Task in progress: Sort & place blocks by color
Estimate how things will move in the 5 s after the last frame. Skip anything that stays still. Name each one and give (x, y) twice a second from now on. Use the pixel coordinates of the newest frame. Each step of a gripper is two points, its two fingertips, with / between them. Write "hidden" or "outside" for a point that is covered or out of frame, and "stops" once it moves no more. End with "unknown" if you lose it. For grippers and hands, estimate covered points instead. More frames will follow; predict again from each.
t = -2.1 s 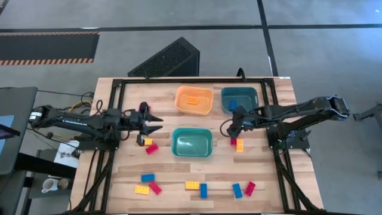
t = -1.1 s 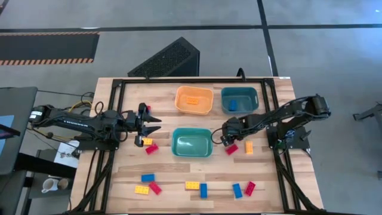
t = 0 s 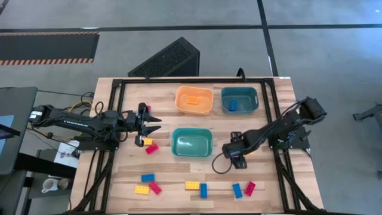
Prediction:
red block: hidden hidden (208, 135) (199, 140) (195, 149) stops
robot's right gripper: (234, 158)/(233, 148) (231, 151)/(231, 147) (205, 138)/(206, 133) (199, 144)/(200, 136) (198, 143)/(200, 131) (199, 144)/(200, 132) (202, 138)/(204, 126) (195, 134)/(198, 122) (188, 130)/(191, 119) stops

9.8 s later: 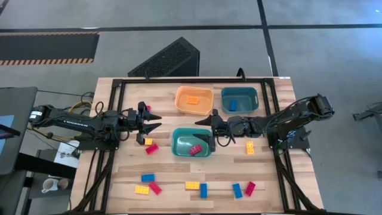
robot's left gripper: (162, 118)/(162, 123) (162, 120)/(161, 125) (160, 118)/(160, 123) (160, 119)/(159, 124) (161, 120)/(160, 125) (161, 121)/(161, 126) (157, 117)/(157, 122) (156, 115)/(156, 121) (157, 110)/(158, 115) stops
robot's right gripper: (193, 135)/(195, 123) (202, 132)/(206, 123) (237, 139)/(245, 134) (246, 147)/(256, 144) (248, 147)/(258, 144) (248, 145)/(252, 144) (221, 117)/(225, 116) (201, 105)/(204, 103) (195, 105)/(198, 103) (194, 107)/(197, 104) (196, 102)/(200, 100)

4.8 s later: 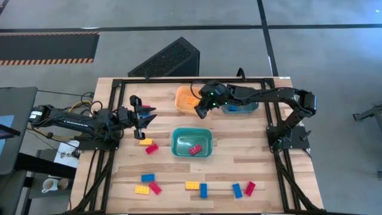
robot's right gripper: (194, 107)/(197, 105) (197, 100)/(202, 97) (196, 102)/(201, 97) (195, 102)/(201, 98) (195, 102)/(201, 98) (195, 102)/(201, 98) (198, 102)/(203, 98) (207, 109)/(211, 104) stops

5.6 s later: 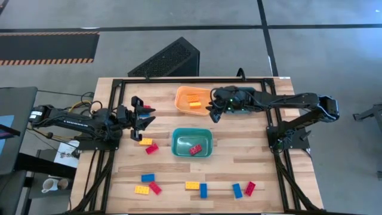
blue block: (144, 114) hidden hidden hidden hidden (144, 114) (142, 117) hidden (171, 103) (179, 103) (186, 114)
robot's left gripper: (155, 110)/(156, 116) (158, 114)/(157, 120) (161, 117)/(161, 123) (163, 116)/(164, 121) (147, 109)/(150, 113) (143, 111)/(148, 117) (145, 118)/(150, 124) (143, 118)/(145, 121) (163, 110)/(163, 112) (182, 105)/(182, 107) (187, 115)/(187, 117)
robot's right gripper: (205, 108)/(209, 104) (206, 117)/(208, 111) (213, 121)/(214, 114) (216, 122)/(216, 116) (211, 128)/(211, 122) (211, 127)/(211, 121) (211, 129)/(211, 122) (211, 128)/(211, 122) (211, 130)/(211, 123) (203, 121)/(205, 115) (191, 119)/(193, 108)

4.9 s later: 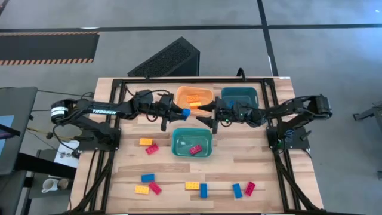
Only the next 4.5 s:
blue block: (186, 113) (186, 116) (186, 116) (188, 113) (212, 102) (226, 97) (227, 101) (227, 104) stops
robot's left gripper: (187, 114)/(186, 116) (187, 116)/(186, 118) (187, 116)/(186, 118) (186, 112)/(185, 118) (181, 105)/(180, 114) (177, 110)/(177, 117) (175, 108)/(174, 116) (175, 113)/(174, 120) (176, 123)/(174, 131) (176, 123)/(174, 131)
robot's right gripper: (195, 118)/(197, 108) (184, 118)/(186, 107) (185, 117)/(185, 113) (187, 114)/(187, 110) (212, 98)/(214, 96) (233, 95)/(236, 93) (232, 99)/(239, 95) (235, 126)/(242, 122) (243, 161)/(251, 159) (244, 185)/(253, 185)

